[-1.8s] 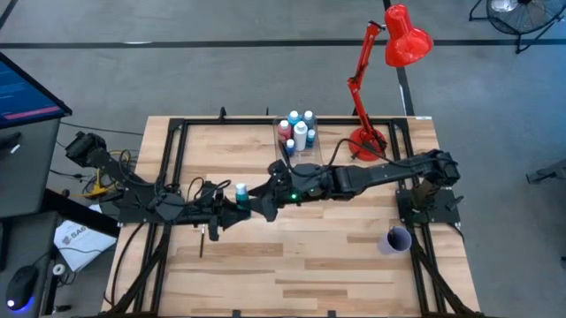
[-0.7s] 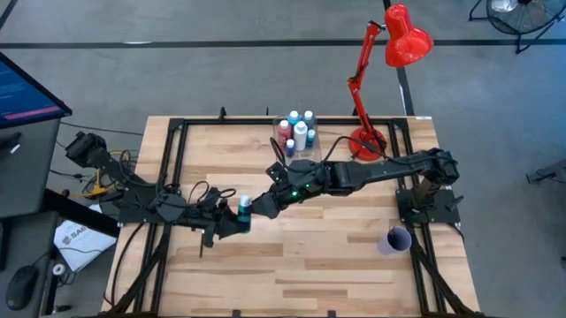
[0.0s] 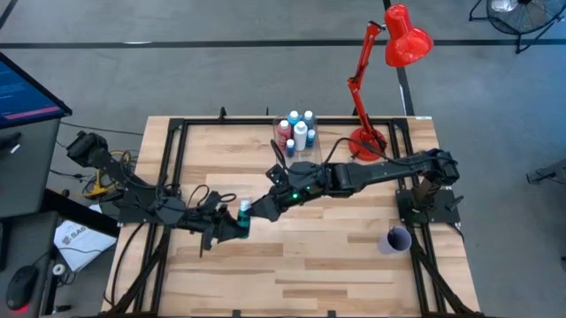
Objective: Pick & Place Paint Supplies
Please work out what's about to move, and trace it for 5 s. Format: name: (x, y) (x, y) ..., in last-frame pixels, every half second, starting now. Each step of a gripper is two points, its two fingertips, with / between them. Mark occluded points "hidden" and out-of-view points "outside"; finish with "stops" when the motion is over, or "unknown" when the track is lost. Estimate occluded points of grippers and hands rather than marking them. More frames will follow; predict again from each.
green paint bottle with white cap: (244, 218) (248, 222) (248, 225) (247, 228) (245, 232) (245, 236) (244, 237) (244, 237) (245, 235) stops
robot's left gripper: (249, 228)/(248, 232) (252, 233)/(252, 236) (251, 236)/(251, 240) (251, 237)/(250, 241) (247, 246)/(246, 249) (247, 247)/(246, 250) (247, 246)/(246, 250) (247, 246)/(246, 250) (249, 243)/(247, 246) stops
robot's right gripper: (245, 212)/(251, 206) (241, 222)/(247, 216) (242, 227)/(248, 221) (244, 230)/(248, 225) (243, 229)/(246, 225) (239, 222)/(242, 219) (242, 231)/(245, 225) (242, 233)/(246, 226) (242, 230)/(246, 223) stops

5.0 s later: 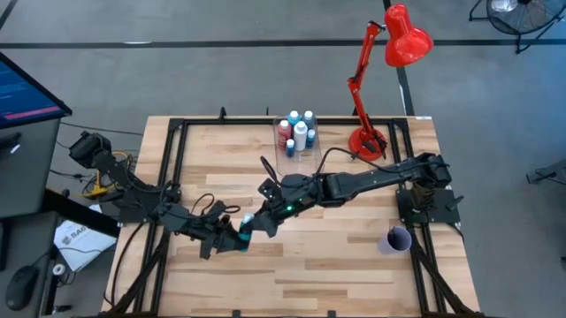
green paint bottle with white cap: (246, 232) (247, 232) (264, 206) (284, 170) (291, 152) (290, 150) hidden hidden hidden hidden hidden
robot's left gripper: (249, 241)/(248, 245) (250, 240)/(246, 247) (251, 228)/(247, 236) (251, 224)/(249, 231) (251, 214)/(251, 221) (250, 208)/(251, 214) (250, 208)/(251, 214) (251, 210)/(251, 215) (251, 210)/(251, 215) (251, 214)/(251, 220) (251, 215)/(251, 220)
robot's right gripper: (243, 228)/(246, 225) (244, 229)/(246, 225) (257, 199)/(261, 195) (287, 160)/(293, 156) (294, 144)/(300, 141) (290, 144)/(296, 140) (279, 149)/(284, 145) (281, 146)/(288, 143) (283, 146)/(290, 143) (281, 153)/(288, 151) (281, 148)/(288, 146)

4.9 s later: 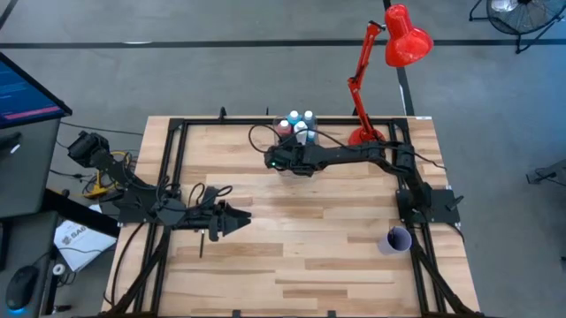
robot's right gripper: (282, 148)/(289, 146) (281, 147)/(289, 145) (279, 147)/(290, 144) (279, 149)/(290, 146) (280, 154)/(293, 151) (281, 153)/(294, 149) (270, 159)/(282, 153) (283, 163)/(294, 156) (290, 158)/(295, 155) (287, 164)/(294, 161) (283, 162)/(289, 160)

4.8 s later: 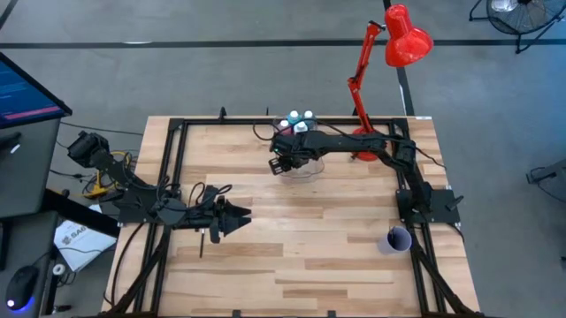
robot's left gripper: (251, 212)/(251, 219) (251, 212)/(251, 219) (251, 212)/(251, 219) (251, 213)/(251, 219) (251, 211)/(252, 217) (251, 210)/(251, 216) (240, 249)/(238, 252) (243, 297)/(244, 302) (249, 301)/(251, 303) (238, 267)/(239, 267) (231, 258)/(231, 258)
robot's right gripper: (286, 165)/(292, 163) (284, 158)/(291, 156) (282, 156)/(289, 155) (284, 162)/(290, 160) (283, 157)/(289, 155) (273, 159)/(279, 154) (259, 180)/(262, 172) (262, 221)/(265, 212) (287, 243)/(287, 234) (294, 244)/(293, 233) (287, 268)/(285, 258)

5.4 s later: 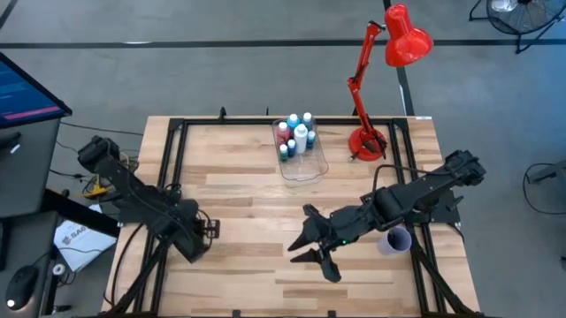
black paintbrush: (203, 238) (203, 238) (203, 238) (203, 238) (203, 238) (211, 242) (227, 251) (239, 258) (247, 261) (253, 266) (257, 266)
robot's left gripper: (202, 232)/(202, 232) (201, 230)/(209, 229) (200, 232)/(208, 231) (201, 230)/(206, 230) (204, 230)/(206, 230) (213, 234)/(214, 234) (231, 246)/(232, 246) (243, 255)/(244, 255) (254, 255)/(254, 255) (259, 261)/(259, 261) (262, 261)/(262, 261)
robot's right gripper: (290, 259)/(288, 249) (288, 256)/(286, 247) (288, 253)/(286, 245) (288, 244)/(286, 235) (293, 239)/(291, 231) (292, 241)/(290, 233) (278, 252)/(278, 245) (269, 257)/(269, 250) (268, 257)/(269, 250) (269, 258)/(270, 252) (264, 254)/(266, 250)

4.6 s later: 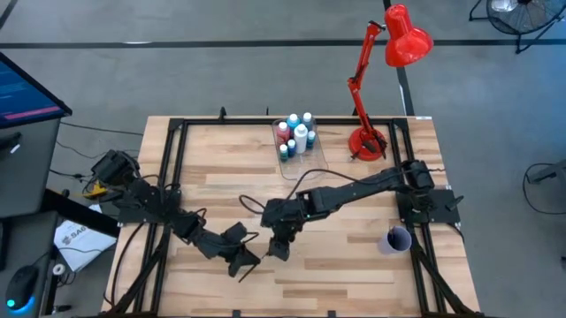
black paintbrush: (254, 267) (257, 266) (260, 265) (260, 265) (265, 264) (270, 263) (283, 256) (326, 221) (383, 220) (404, 245) (404, 240)
robot's left gripper: (259, 262)/(259, 263) (263, 261)/(263, 261) (265, 257)/(265, 258) (266, 257)/(266, 257) (266, 257)/(266, 257) (266, 252)/(266, 255) (264, 245)/(264, 250) stops
robot's right gripper: (268, 256)/(270, 251) (264, 255)/(266, 250) (265, 258)/(267, 254) (265, 258)/(267, 255) (266, 256)/(266, 256) (269, 256)/(269, 256) (287, 250)/(287, 249) (327, 219)/(327, 218) (386, 216)/(386, 216) (408, 237)/(409, 237) (412, 231)/(413, 231)

